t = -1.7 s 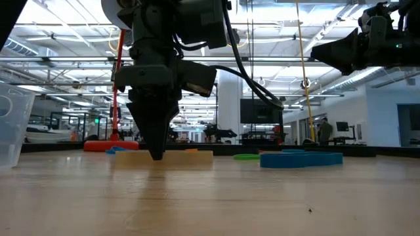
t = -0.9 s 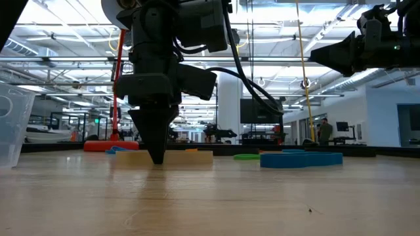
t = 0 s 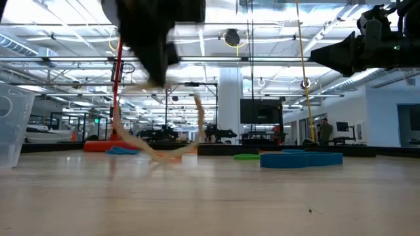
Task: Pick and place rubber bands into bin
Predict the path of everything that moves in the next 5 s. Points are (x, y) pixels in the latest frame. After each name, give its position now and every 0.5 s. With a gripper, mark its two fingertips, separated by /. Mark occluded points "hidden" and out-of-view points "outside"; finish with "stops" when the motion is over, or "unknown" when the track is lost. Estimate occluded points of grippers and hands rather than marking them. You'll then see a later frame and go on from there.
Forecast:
tan rubber band: (158, 124) (110, 95) (61, 65) (13, 36) hidden hidden hidden hidden hidden hidden hidden
robot's left gripper: (159, 86)/(159, 86) outside outside outside outside outside outside outside outside outside outside

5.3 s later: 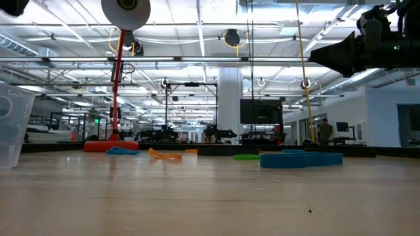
orange rubber band: (165, 155) (165, 155) (165, 155) (165, 155) (165, 155) (165, 155) (166, 155) (167, 154) (170, 97) hidden hidden
robot's left gripper: outside (70, 17)/outside (138, 38)/(141, 22) (158, 106)/(168, 102) (154, 138)/(167, 136) (149, 149)/(162, 147) (148, 160)/(160, 159) (158, 157)/(158, 157) (173, 101)/(173, 101) (164, 11)/(164, 10) outside

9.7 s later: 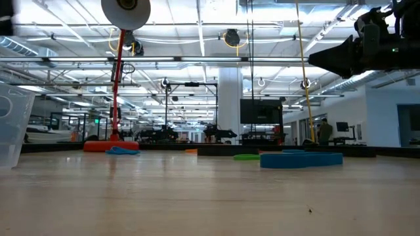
blue rubber band: (125, 151) (125, 151) (125, 151) (125, 151) (125, 151) (125, 151) (125, 151) (126, 151) (127, 151) (146, 122) (170, 86)
robot's left gripper: outside outside (162, 65)/(171, 59) (130, 94)/(141, 93) (117, 125)/(130, 128) (116, 142)/(130, 146) (111, 142)/(126, 146) (111, 148)/(121, 151) (119, 149)/(124, 150) (121, 150)/(122, 150) (142, 133)/(143, 133)

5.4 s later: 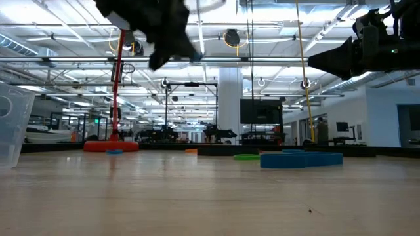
robot's left gripper: (199, 60)/(200, 60) outside outside outside outside outside outside outside outside outside (60, 50)/(70, 30)

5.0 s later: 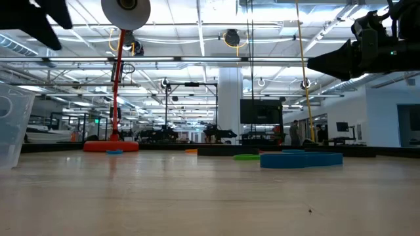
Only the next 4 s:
small blue rubber band: (115, 151) (115, 151) (115, 151) (115, 151) (115, 151) (115, 151) (115, 152) (117, 152) (129, 125)
robot's left gripper: (60, 50)/(70, 30) (108, 69)/(122, 60) (109, 100)/(126, 101) (107, 135)/(122, 137) (109, 147)/(125, 147) (107, 156)/(123, 158) (115, 158)/(119, 158) (117, 157)/(119, 157) (130, 129)/(131, 129)

